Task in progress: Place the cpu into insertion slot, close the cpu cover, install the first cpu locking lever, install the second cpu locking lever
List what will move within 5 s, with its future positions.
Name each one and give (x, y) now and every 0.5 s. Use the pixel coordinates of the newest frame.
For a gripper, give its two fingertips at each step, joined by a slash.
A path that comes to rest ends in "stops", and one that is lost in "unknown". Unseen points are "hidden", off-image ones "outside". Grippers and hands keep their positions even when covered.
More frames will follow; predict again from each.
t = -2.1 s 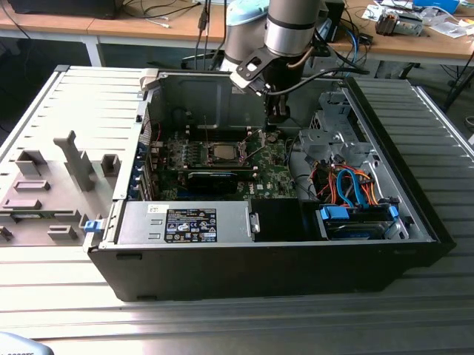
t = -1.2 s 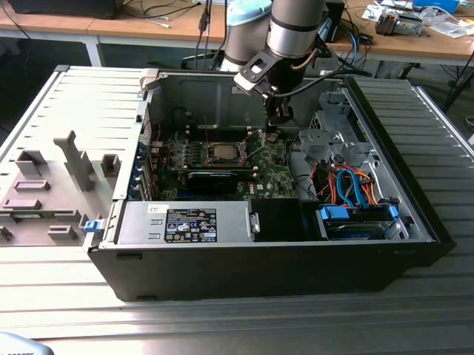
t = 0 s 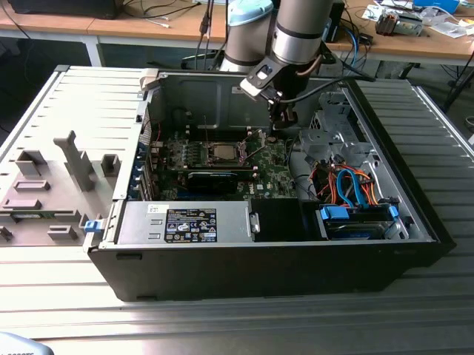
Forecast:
metal CPU socket cover: (253, 146) (253, 146) (253, 145) (251, 144) (248, 143) (244, 143) (236, 145) (229, 147) (225, 151) stops
gripper: (274, 137)/(274, 137) (273, 140)/(273, 140) (272, 141)/(271, 141) (268, 141)/(268, 141) (261, 141)/(261, 141) (255, 141)/(255, 140) (251, 141)/(251, 140) (248, 141)/(248, 140) (246, 141)/(246, 140) (243, 141)/(243, 140) (240, 141)/(240, 140)

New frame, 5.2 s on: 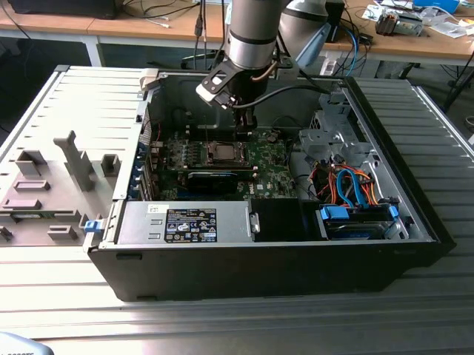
gripper: (239, 141)/(239, 140) (236, 141)/(236, 141) (233, 141)/(233, 141) (231, 141)/(231, 141) (229, 141)/(229, 141) (228, 141)/(228, 141) (226, 141)/(226, 141) (224, 141)/(224, 141) (222, 141)/(222, 141) stops

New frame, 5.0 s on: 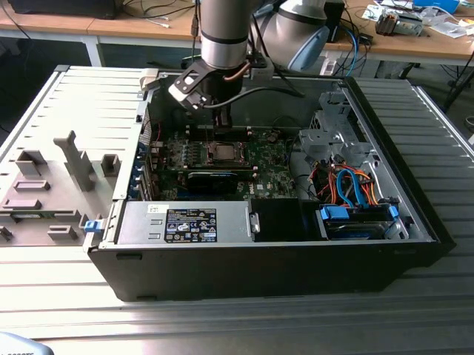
gripper: (219, 141)/(219, 141) (217, 141)/(217, 141) (215, 142)/(215, 141) (213, 142)/(213, 142) (210, 142)/(210, 142) (208, 142)/(207, 142) (204, 142)/(204, 142) (202, 142)/(202, 142) (200, 142)/(200, 142) stops

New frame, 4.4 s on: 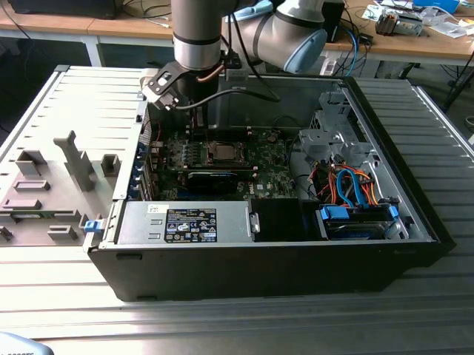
gripper: (199, 142)/(199, 142) (198, 142)/(198, 142) (194, 143)/(194, 143) (198, 145)/(198, 145) (202, 145)/(202, 144) (212, 147)/(212, 146) (213, 150)/(213, 150) (214, 153)/(213, 153) (214, 155)/(214, 155) (215, 154)/(215, 154) (220, 154)/(220, 153)

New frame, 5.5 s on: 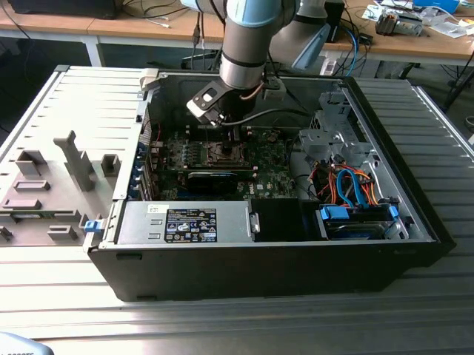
gripper: (228, 154)/(228, 153) (231, 150)/(231, 150) (231, 146)/(231, 146) (231, 142)/(231, 142) (232, 139)/(232, 138) (232, 137)/(232, 136) (232, 136)/(232, 136) (237, 137)/(237, 137) stops

